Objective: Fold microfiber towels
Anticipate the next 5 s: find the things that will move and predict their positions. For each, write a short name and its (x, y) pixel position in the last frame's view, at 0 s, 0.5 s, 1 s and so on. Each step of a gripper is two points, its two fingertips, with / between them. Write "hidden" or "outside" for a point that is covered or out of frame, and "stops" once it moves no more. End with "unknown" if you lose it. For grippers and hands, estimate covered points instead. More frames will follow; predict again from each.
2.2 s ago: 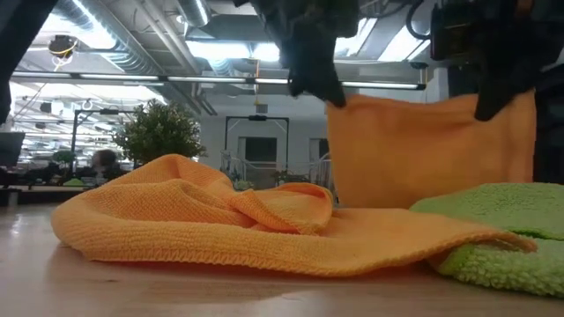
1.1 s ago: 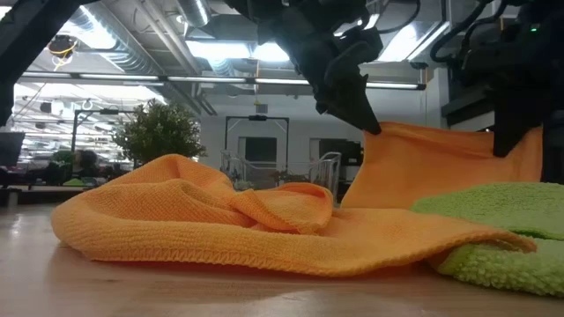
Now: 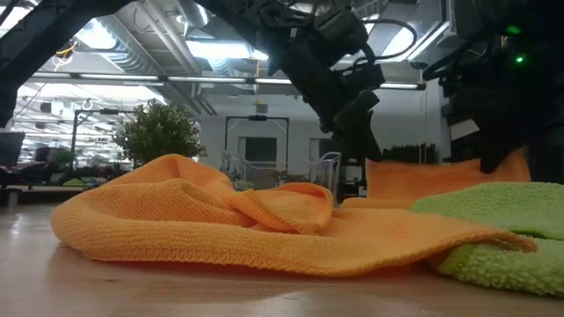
orange microfiber towel: (441, 188) (433, 197) (427, 203) (427, 203) (427, 203) (426, 205) (435, 205) (441, 204) (441, 204) (427, 204) (421, 204)
robot's left gripper: (377, 157)/(380, 158) (370, 146)/(378, 146) (340, 82)/(351, 75) (322, 71)/(333, 61) (307, 29)/(319, 18) (307, 28)/(318, 17) (304, 31)/(315, 21) (303, 31)/(314, 22) (304, 30)/(315, 20) (304, 30)/(315, 20) (326, 57)/(333, 49)
robot's right gripper: (486, 173)/(492, 171) (496, 170)/(505, 165) (469, 119)/(477, 122) (444, 104)/(448, 109) (404, 156)/(404, 160) (387, 204)/(388, 206) (399, 208)/(407, 208) (433, 154)/(437, 155) (482, 205)/(489, 205) (432, 192)/(444, 201) (398, 135)/(403, 146)

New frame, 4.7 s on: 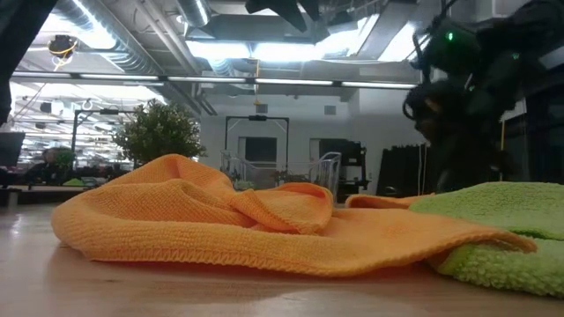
robot's left gripper: (305, 30)/(316, 20) (323, 85)/(329, 80) (270, 72)/(273, 66) (186, 72)/(187, 64) (330, 63)/(334, 56) (369, 108)/(375, 100) (374, 160)/(376, 157) (361, 190)/(362, 192) (356, 211)/(357, 218) (351, 218)/(353, 224) (348, 223)/(349, 225)
robot's right gripper: (428, 179)/(440, 189) (394, 120)/(399, 132) (477, 105)/(480, 116) (486, 100)/(484, 111) (472, 108)/(472, 119) (466, 120)/(466, 136) (464, 148)/(453, 154) (454, 181)/(439, 181) (449, 186)/(429, 184) (459, 233)/(440, 222) (435, 227)/(432, 224)

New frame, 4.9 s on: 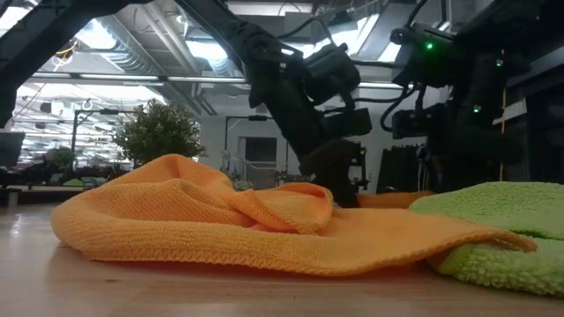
orange microfiber towel: (417, 203) (395, 186) (374, 169) (377, 173) (383, 181) (387, 186) (389, 190) (388, 195) stops
robot's left gripper: (349, 222)/(351, 225) (332, 202)/(332, 202) (310, 151)/(310, 151) (324, 152)/(324, 152) (337, 167)/(337, 167) (346, 186)/(346, 186) (345, 187)/(350, 186) (341, 146)/(349, 149) (277, 96)/(282, 92) (256, 39)/(264, 34) (260, 44)/(268, 40)
robot's right gripper: (439, 228)/(433, 224) (431, 209)/(431, 209) (417, 153)/(417, 154) (417, 169)/(417, 169) (415, 174)/(415, 174) (418, 192)/(419, 192) (416, 195)/(421, 193) (419, 175)/(428, 169) (400, 163)/(404, 164) (351, 171)/(356, 173) (358, 187)/(368, 184)

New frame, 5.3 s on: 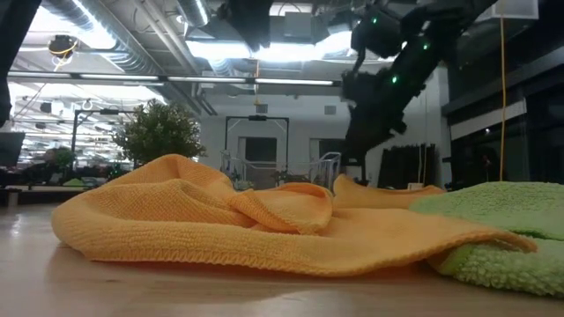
robot's left gripper: (258, 52)/(266, 49) (256, 58)/(264, 56) (257, 58)/(264, 56) (259, 58)/(267, 54) (273, 65)/(281, 58) (275, 65)/(283, 59) (280, 63)/(288, 57) (280, 63)/(288, 57) (280, 63)/(288, 57) (297, 76)/(305, 67) (334, 129)/(340, 119)
robot's right gripper: (342, 153)/(351, 156) (345, 181)/(354, 182) (346, 185)/(355, 186) (381, 183)/(392, 184) (404, 181)/(416, 184) (361, 186)/(375, 193) (351, 196)/(362, 206) (339, 160)/(344, 174) (342, 168)/(341, 178) (377, 150)/(380, 163) (423, 131)/(426, 143)

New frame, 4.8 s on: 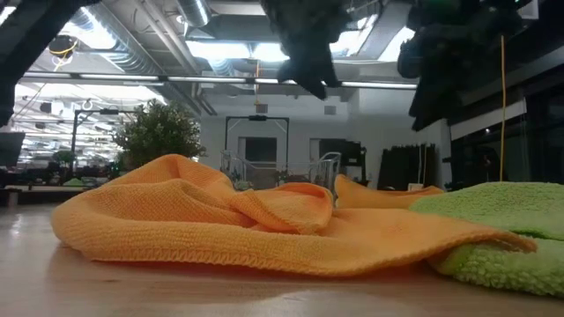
robot's left gripper: (326, 99)/(334, 88) (338, 150)/(343, 138) (343, 170)/(350, 162) (343, 191)/(351, 184) (350, 191)/(359, 183) (352, 190)/(360, 183) (352, 190)/(359, 183) (352, 190)/(360, 183) (352, 190)/(358, 184) (352, 190)/(356, 186) (351, 199)/(351, 199)
robot's right gripper: (413, 116)/(416, 130) (412, 146)/(418, 163) (407, 165)/(413, 178) (408, 179)/(415, 191) (408, 181)/(414, 192) (410, 182)/(414, 192) (413, 196)/(416, 204) (411, 185)/(414, 197) (416, 194)/(417, 202) (415, 195)/(415, 201) (414, 196)/(414, 196)

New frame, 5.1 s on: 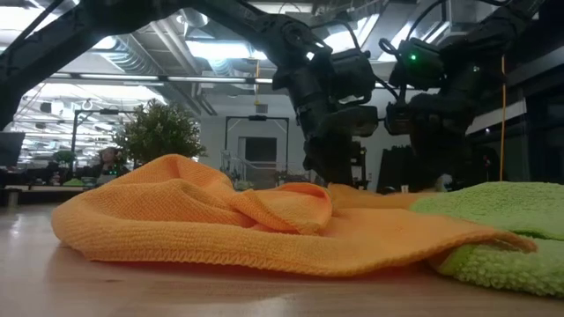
orange microfiber towel: (384, 200) (385, 195) (389, 191) (398, 192) (405, 196) stops
clear plastic bin: (280, 179) (280, 179) (280, 179) (280, 179) (279, 179) (275, 179) (271, 179) stops
robot's left gripper: (351, 199)/(351, 199) (350, 176)/(350, 176) (360, 173)/(360, 172) (379, 162)/(379, 162) (380, 185)/(380, 185) (381, 187)/(381, 187) (379, 166)/(382, 167) (358, 118)/(363, 116) (311, 51)/(317, 43) (307, 42)/(313, 33) (305, 43)/(311, 35)
robot's right gripper: (411, 192)/(411, 192) (409, 181)/(410, 181) (414, 182)/(414, 182) (433, 188)/(433, 188) (439, 190)/(439, 190) (441, 194)/(444, 194) (444, 174)/(447, 174) (432, 152)/(434, 152) (403, 156)/(405, 156) (392, 198)/(394, 199) (377, 184)/(378, 185)

